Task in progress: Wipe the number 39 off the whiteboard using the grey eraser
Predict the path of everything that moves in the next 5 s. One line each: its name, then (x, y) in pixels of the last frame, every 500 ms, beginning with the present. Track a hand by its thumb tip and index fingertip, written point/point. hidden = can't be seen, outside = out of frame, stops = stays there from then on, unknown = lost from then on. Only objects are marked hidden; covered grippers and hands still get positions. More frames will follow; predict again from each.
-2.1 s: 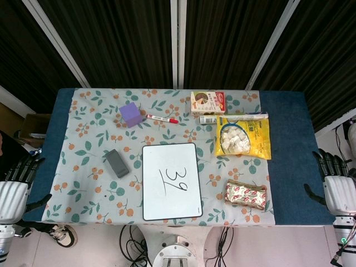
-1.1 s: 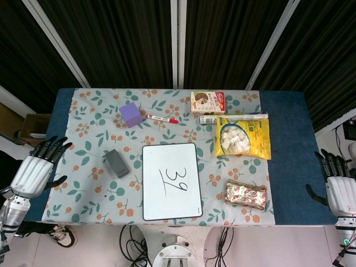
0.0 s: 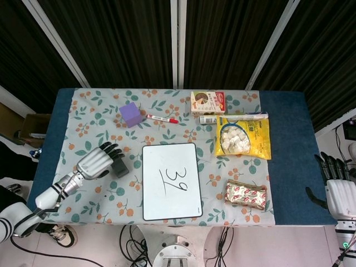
grey eraser: (117, 164) (117, 164) (117, 164) (117, 164) (117, 164) (118, 163) (122, 163) (141, 181) (157, 198) (159, 196) (160, 191)
left robot hand: (108, 171)/(124, 155) (111, 170)/(124, 158) (112, 170)/(125, 158) (113, 171)/(126, 159) (113, 171)/(126, 160) (114, 171)/(126, 158) (120, 171)/(130, 158) (137, 189)/(150, 177) (152, 205)/(167, 196) (154, 203)/(169, 193) (155, 198)/(170, 188)
right robot hand: (306, 187)/(315, 155) (308, 187)/(317, 155) (308, 188)/(317, 155) (307, 188)/(316, 155) (307, 188)/(316, 155) (306, 188)/(315, 155) (306, 187)/(314, 155) (309, 187)/(318, 155) (312, 186)/(323, 154) stops

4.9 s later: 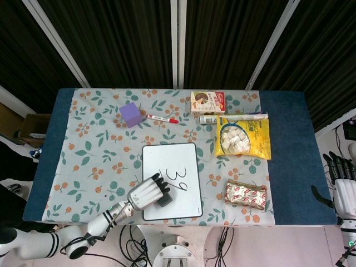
grey eraser: (160, 192) (161, 187) (164, 179) (165, 169) (169, 174) (176, 187) (180, 185) (179, 173) (175, 159) (167, 156) (125, 156)
left robot hand: (155, 199)/(170, 190) (156, 194)/(171, 184) (159, 186)/(174, 176) (160, 176)/(174, 166) (164, 181)/(178, 171) (171, 193)/(186, 184) (175, 192)/(189, 182) (175, 180)/(188, 170) (170, 167)/(182, 155) (163, 165)/(175, 151) (123, 164)/(130, 149)

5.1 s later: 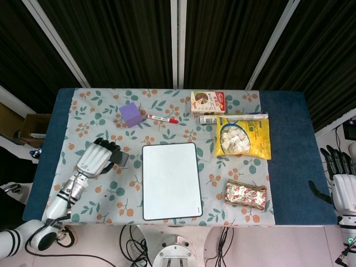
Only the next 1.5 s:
grey eraser: (115, 156) (117, 169) (121, 173) (121, 173)
left robot hand: (113, 164)/(120, 149) (116, 176)/(124, 161) (103, 183)/(104, 161) (76, 188)/(65, 153)
right robot hand: (310, 181)/(320, 149) (306, 182)/(316, 149) (305, 184)/(313, 151) (304, 186)/(310, 154)

